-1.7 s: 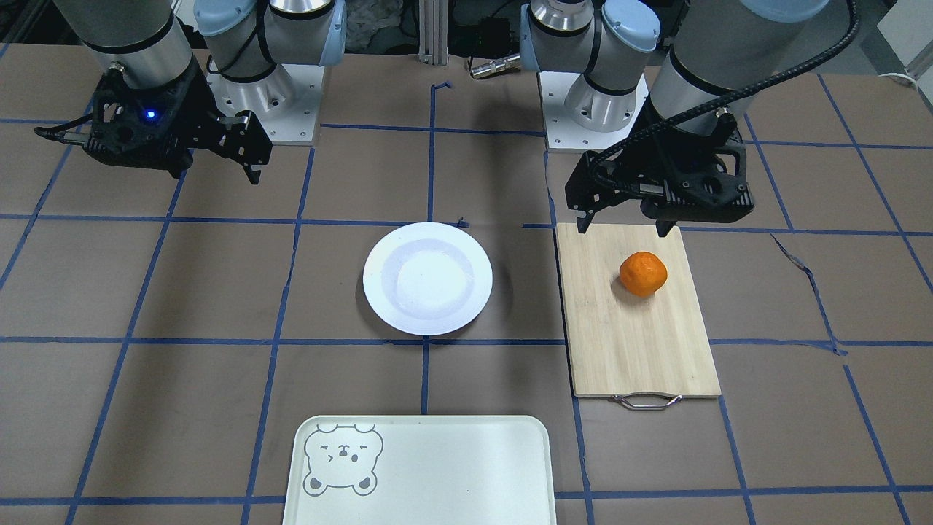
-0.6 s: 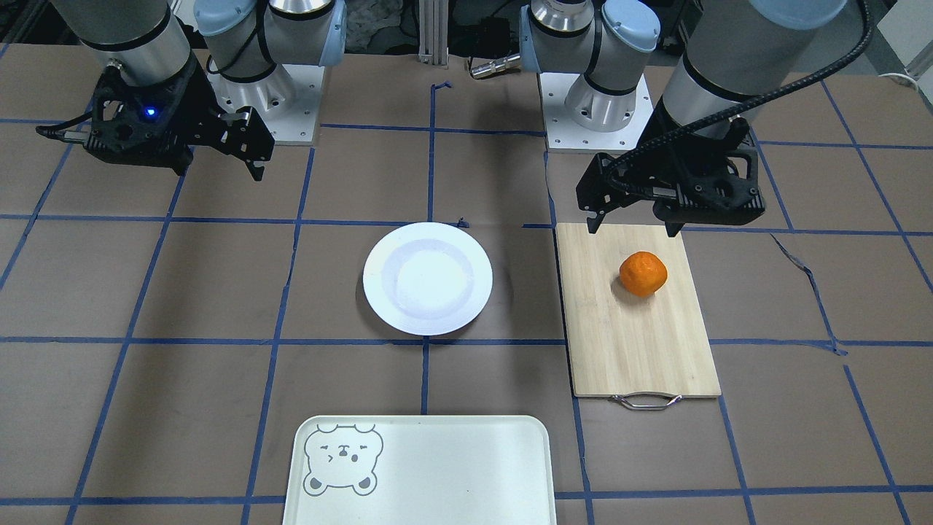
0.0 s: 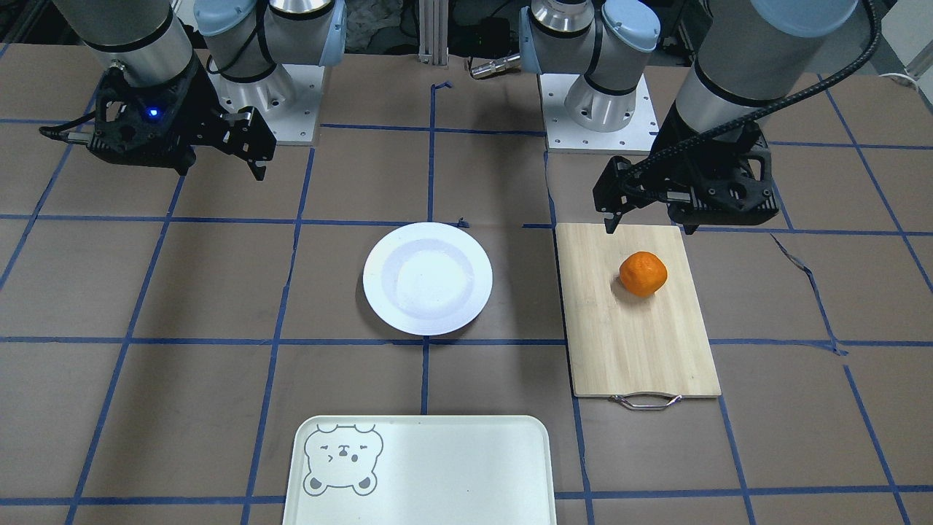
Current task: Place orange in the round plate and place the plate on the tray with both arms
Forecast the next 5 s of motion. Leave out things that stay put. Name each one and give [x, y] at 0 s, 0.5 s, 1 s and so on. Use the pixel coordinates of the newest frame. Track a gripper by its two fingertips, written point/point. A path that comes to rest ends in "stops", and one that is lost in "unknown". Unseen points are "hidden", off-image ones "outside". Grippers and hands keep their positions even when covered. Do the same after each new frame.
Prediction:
orange: [643, 273] [643, 273] [643, 273] [643, 273] [642, 273] [614, 276] [557, 273] [463, 260] [444, 265] [425, 270] [419, 264]
robot's left gripper: [683, 227]/[612, 226] [693, 229]/[622, 228] [713, 251]/[650, 250] [675, 268]/[625, 271] [665, 270]/[619, 274] [656, 276]/[617, 279] [568, 271]/[527, 277] [477, 252]/[436, 255] [460, 258]/[419, 259] [478, 261]/[426, 262] [570, 238]/[510, 240]
robot's right gripper: [260, 176]/[190, 172] [261, 177]/[191, 172] [261, 177]/[191, 172] [261, 177]/[191, 172] [261, 177]/[191, 172] [260, 177]/[190, 172] [260, 176]/[190, 171] [258, 179]/[189, 174] [252, 185]/[182, 179] [249, 202]/[180, 195] [266, 244]/[206, 241]

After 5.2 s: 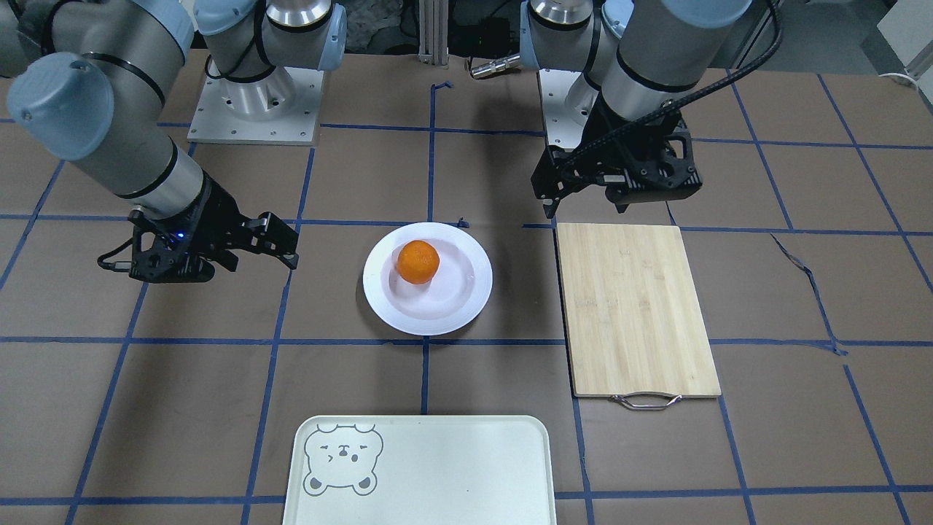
orange: [417, 261] [414, 258] [415, 258] [415, 258] [415, 258] [418, 258] [422, 260] [444, 291] [455, 332] [448, 394] [442, 455]
white round plate: [427, 279] [427, 279] [427, 279] [427, 279] [427, 279] [430, 279] [433, 279] [435, 295] [436, 323] [437, 376] [437, 429]
robot's left gripper: [612, 210]/[548, 215] [648, 203]/[577, 205] [657, 217]/[584, 220] stops
robot's right gripper: [293, 264]/[238, 265] [354, 308]/[311, 320] [386, 316]/[349, 331] [403, 307]/[368, 322] [405, 302]/[378, 313] [411, 296]/[384, 308] [405, 298]/[395, 302] [401, 306]/[398, 308] [399, 332]/[396, 334] [394, 365]/[391, 367] [391, 439]/[387, 440]

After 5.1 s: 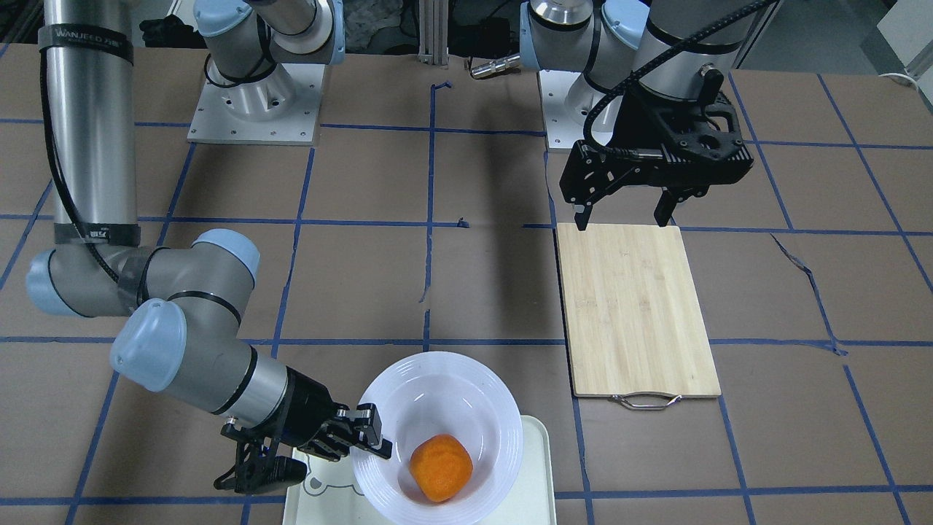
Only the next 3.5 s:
orange: [440, 467] [438, 503] [443, 502] [449, 495] stops
white round plate: [437, 439] [436, 469] [433, 474] [429, 476] stops
robot's right gripper: [391, 451]/[387, 452] [389, 491]/[385, 492] [388, 503]/[385, 504] [383, 506]/[359, 509] [363, 503]/[309, 510] [313, 434]/[250, 434] [290, 281]/[227, 278] [275, 203]/[210, 197]

